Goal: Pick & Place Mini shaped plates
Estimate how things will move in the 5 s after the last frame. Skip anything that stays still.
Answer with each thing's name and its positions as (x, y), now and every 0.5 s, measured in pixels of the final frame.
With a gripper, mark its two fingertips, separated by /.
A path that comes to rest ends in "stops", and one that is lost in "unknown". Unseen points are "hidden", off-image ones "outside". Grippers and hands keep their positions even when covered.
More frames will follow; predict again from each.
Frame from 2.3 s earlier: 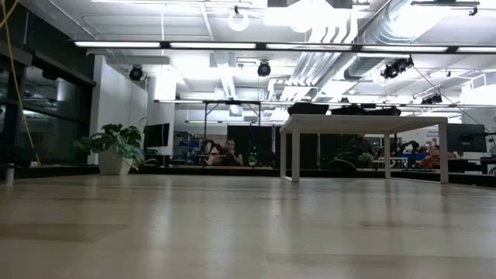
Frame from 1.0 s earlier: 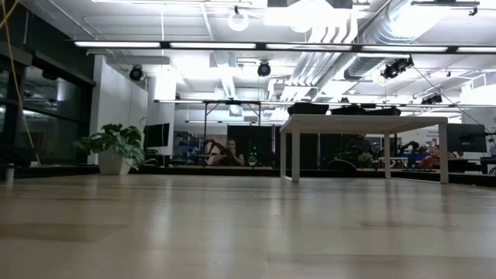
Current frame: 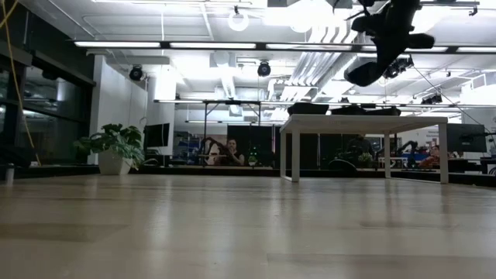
black rounded mini plate: (363, 74) (372, 80) (376, 85) (363, 82) (347, 83) (341, 70) (337, 42) (319, 6) (314, 4) (309, 2) (305, 2)
robot's right gripper: (382, 72)/(382, 72) (388, 78)/(388, 78) (394, 80)/(394, 80) (374, 71)/(375, 71) (355, 93)/(355, 93) (354, 87)/(354, 87) (353, 43)/(353, 43) (336, 7)/(336, 7) outside outside outside

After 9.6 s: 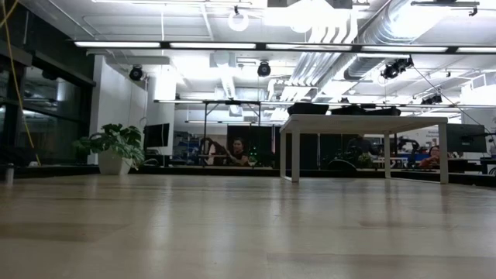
black rounded mini plate: hidden hidden hidden hidden (364, 60) (380, 85) (379, 93) stops
robot's right gripper: outside outside outside (355, 4)/(355, 4) (382, 72)/(382, 72) (397, 87)/(397, 87) (397, 96)/(397, 96) (395, 95)/(395, 95) (395, 94)/(395, 94) (399, 95)/(399, 95) (399, 96)/(399, 96)

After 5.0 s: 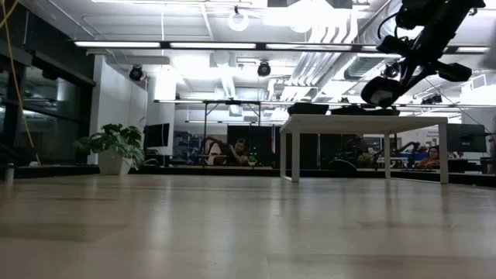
black rounded mini plate: (380, 92) (381, 109) stops
robot's left gripper: outside outside outside outside (172, 7)/outside (143, 7)/outside (80, 23)/(76, 0) outside outside outside outside
robot's right gripper: (399, 96)/(399, 96) (394, 94)/(399, 96) (390, 85)/(401, 91) (397, 47)/(405, 56) outside/(394, 13) outside outside outside outside outside outside

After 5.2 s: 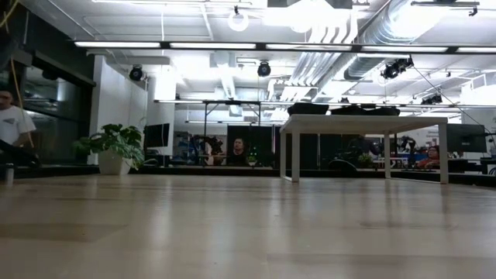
robot's left gripper: outside outside outside (62, 76)/(62, 76) outside outside outside outside outside outside outside

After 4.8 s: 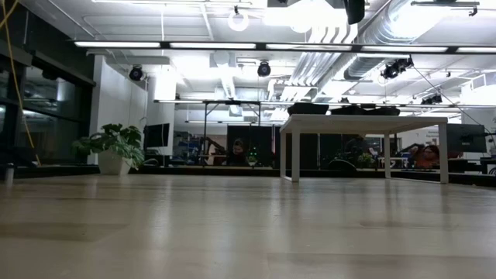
black angular mini plate: hidden hidden hidden (295, 10) (327, 42) (349, 69) (353, 83) (348, 99) stops
robot's left gripper: outside outside outside outside outside (178, 17)/(182, 23) (194, 33)/(196, 29) (171, 16)/(169, 7) (166, 14)/(163, 5) stops
robot's right gripper: outside outside outside (309, 8)/(309, 8) (338, 39)/(338, 39) (363, 68)/(363, 68) (366, 79)/(366, 79) (364, 94)/(364, 94) (360, 97)/(360, 97) stops

